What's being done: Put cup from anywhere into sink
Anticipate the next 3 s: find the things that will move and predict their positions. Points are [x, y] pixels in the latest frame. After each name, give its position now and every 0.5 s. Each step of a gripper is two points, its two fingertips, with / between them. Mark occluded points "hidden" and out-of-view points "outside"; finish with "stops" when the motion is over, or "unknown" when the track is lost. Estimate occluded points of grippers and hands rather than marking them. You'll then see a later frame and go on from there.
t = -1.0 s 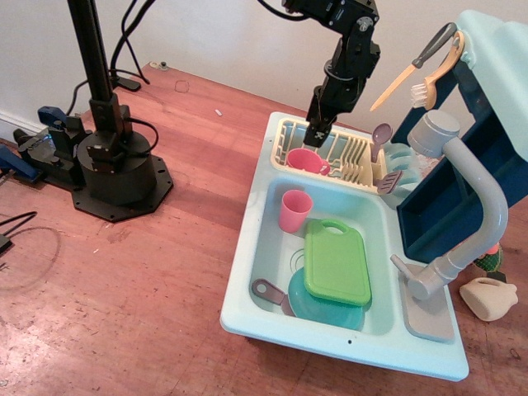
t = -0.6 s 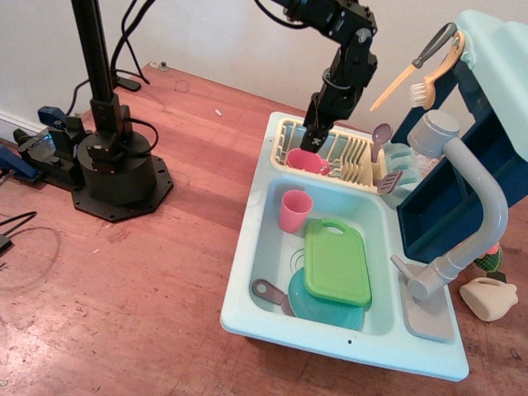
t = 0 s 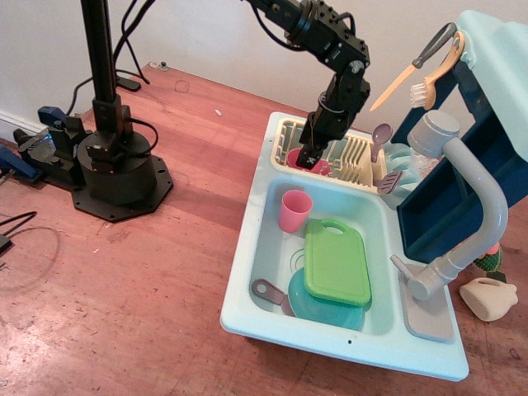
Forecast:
pink cup with handle: [305, 166] [306, 166] [309, 167] [331, 153] [354, 139] [363, 164] [356, 202]
black robot gripper: [304, 167]/[307, 146] [306, 169]/[308, 155] [309, 167]/[310, 163] [331, 148]/[332, 145] [353, 130]/[354, 126] [361, 156]/[362, 152] [354, 193]/[356, 188]

